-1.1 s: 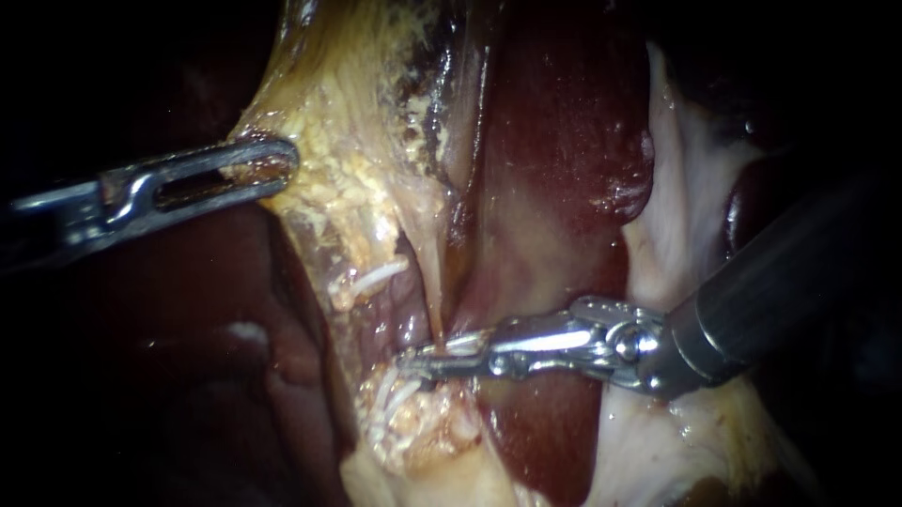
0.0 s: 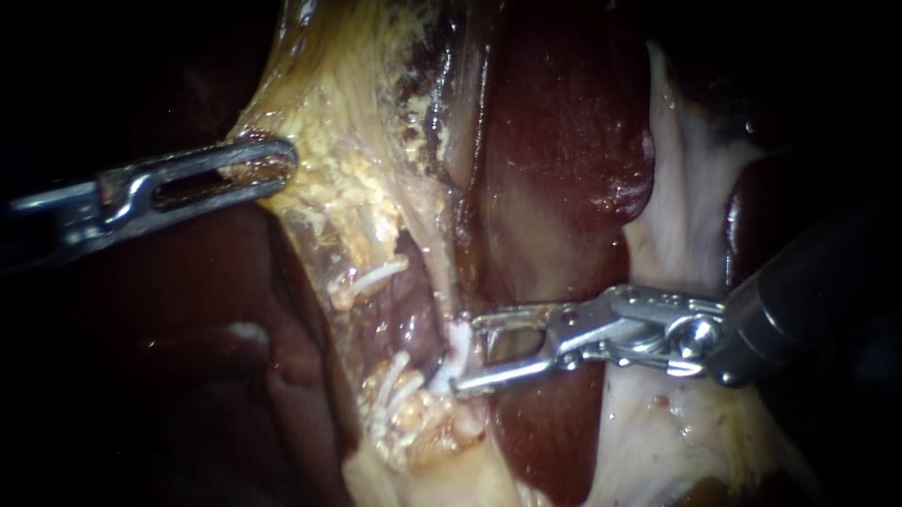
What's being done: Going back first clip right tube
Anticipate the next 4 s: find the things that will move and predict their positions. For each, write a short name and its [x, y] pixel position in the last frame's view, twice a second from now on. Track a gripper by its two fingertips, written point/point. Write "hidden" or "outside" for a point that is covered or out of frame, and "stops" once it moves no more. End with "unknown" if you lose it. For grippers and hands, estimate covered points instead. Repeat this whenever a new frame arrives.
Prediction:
white surgical clip: [454, 358] [440, 360] [427, 362] [433, 360] [438, 357] [444, 355] [446, 354] [453, 355] [462, 356]
yellowish gallbladder tissue: [379, 141] [378, 141] [376, 141] [377, 141] [378, 141] [379, 141] [384, 143] [400, 144] [419, 144]
left gripper: [296, 154]/[289, 172] [297, 155]/[290, 173] [297, 156]/[290, 175] [297, 156]/[290, 175] [296, 156]/[289, 175] [296, 156]/[289, 175] [304, 161]/[298, 179] [343, 163]/[338, 180] [392, 162]/[388, 180]
right gripper: [458, 323]/[452, 386] [428, 335]/[420, 401] [399, 348]/[388, 415] [438, 317]/[431, 392] [477, 287]/[474, 368] [516, 256]/[517, 344] [536, 236]/[537, 327] [536, 234]/[538, 326] [524, 241]/[528, 334]

